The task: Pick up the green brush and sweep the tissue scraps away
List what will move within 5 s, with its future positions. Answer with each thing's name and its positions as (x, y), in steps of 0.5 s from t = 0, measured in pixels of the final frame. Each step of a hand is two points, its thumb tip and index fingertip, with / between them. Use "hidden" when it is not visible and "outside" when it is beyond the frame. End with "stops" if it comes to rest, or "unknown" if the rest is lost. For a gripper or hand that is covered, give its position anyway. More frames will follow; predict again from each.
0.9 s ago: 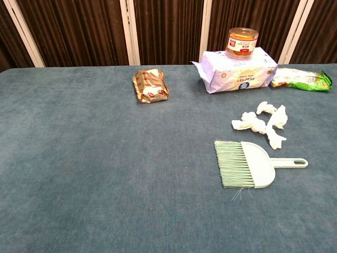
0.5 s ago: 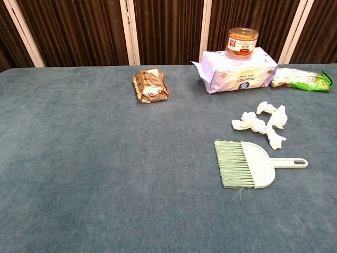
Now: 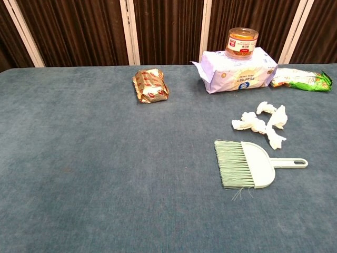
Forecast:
green hand brush: (252, 164) (252, 164) (252, 164) (252, 164) (252, 164) (253, 165) (253, 158) (244, 143) (239, 130) (270, 112) (289, 96)
long white tissue scrap: (250, 123) (250, 123) (250, 123) (250, 123) (250, 123) (250, 123) (250, 123) (250, 123) (250, 123) (269, 128) (286, 133)
twisted white tissue scrap: (275, 138) (275, 138) (275, 138) (275, 138) (275, 138) (275, 138) (275, 138) (275, 138) (275, 138) (290, 133) (306, 128)
five-fingered robot hand: outside (336, 166)/(322, 128) (305, 176)/(289, 153) (295, 171)/(285, 153) (288, 170)/(282, 157) (287, 171)/(283, 159) (291, 153)/(286, 141) (282, 131)/(276, 119) (273, 116)/(268, 106) (304, 98)/(300, 89) (325, 77)/(320, 67)

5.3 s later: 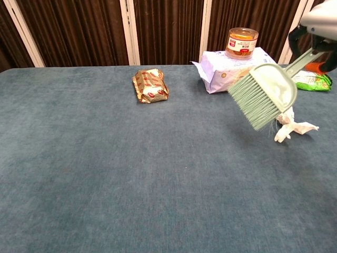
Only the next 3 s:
green hand brush: (270, 92) (264, 115) (309, 99) (329, 82) (295, 101) (247, 147) (232, 176)
long white tissue scrap: (285, 132) (285, 132) (298, 127) (312, 120) (311, 121) (311, 121) hidden
small white tissue scrap: hidden hidden (268, 100) (264, 96) stops
crumpled white tissue scrap: (285, 114) (285, 114) hidden (302, 104) (301, 104) (301, 104) hidden
twisted white tissue scrap: (305, 128) (305, 128) (312, 120) (320, 109) (318, 110) (318, 110) hidden
five-fingered robot hand: (306, 67)/(298, 57) (296, 94)/(289, 85) (323, 92)/(316, 83) outside outside (288, 127)/(277, 110) (272, 149)/(243, 110)

